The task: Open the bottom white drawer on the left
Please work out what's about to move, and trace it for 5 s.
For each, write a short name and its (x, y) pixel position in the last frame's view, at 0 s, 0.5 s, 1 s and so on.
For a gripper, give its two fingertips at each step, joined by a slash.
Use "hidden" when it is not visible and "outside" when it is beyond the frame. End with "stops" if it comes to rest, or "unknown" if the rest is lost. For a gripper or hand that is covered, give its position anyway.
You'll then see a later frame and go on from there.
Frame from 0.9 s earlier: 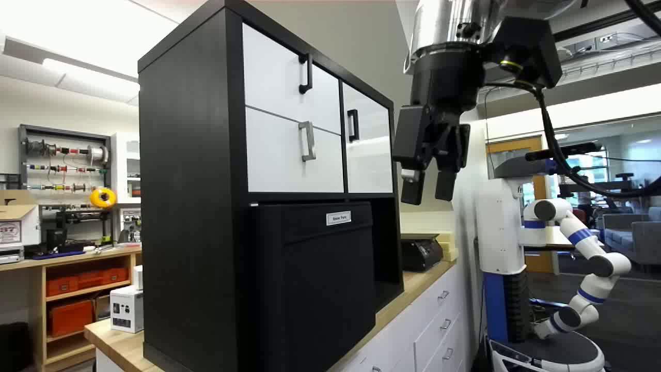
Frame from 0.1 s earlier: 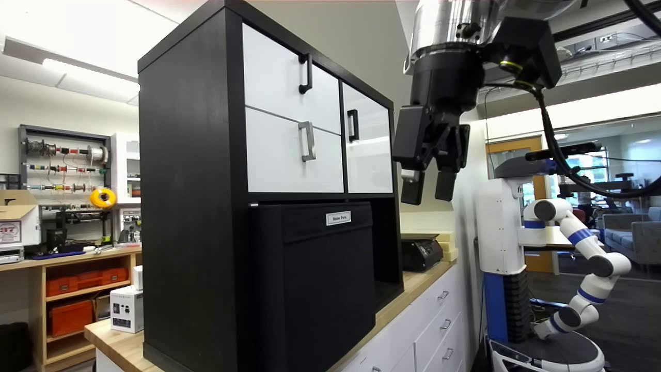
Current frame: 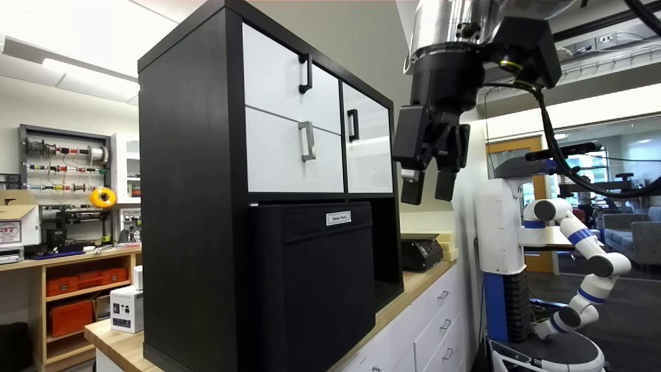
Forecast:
white drawer with silver handle: (294, 155) (294, 155) (294, 155) (294, 155) (294, 155) (294, 155) (294, 155) (294, 155) (294, 155) (298, 154) (312, 150)
gripper: (440, 199)/(410, 203) (430, 193)/(398, 193) (399, 183)/(368, 180) (374, 170)/(347, 166) (353, 153)/(327, 148) (335, 150)/(311, 146) (323, 154)/(302, 152) (314, 154)/(304, 153) (312, 154)/(308, 154) (319, 153)/(315, 152) (342, 147)/(338, 147)

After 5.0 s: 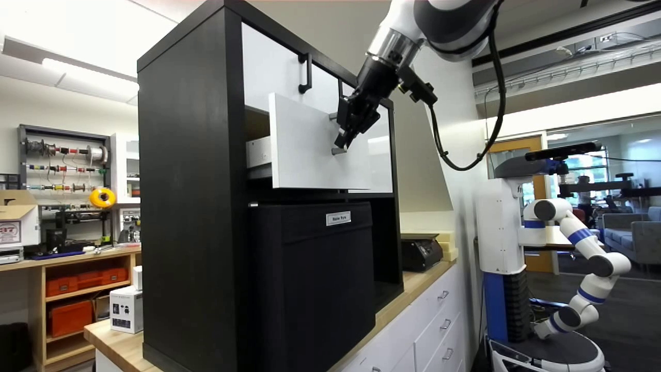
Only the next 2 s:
white drawer with silver handle: (312, 150) (329, 146) (346, 143) (350, 142) (353, 142)
gripper: (342, 147)/(338, 147) (372, 142)/(369, 141) (396, 137)/(393, 136) (420, 166)/(411, 164) (469, 173)/(452, 163)

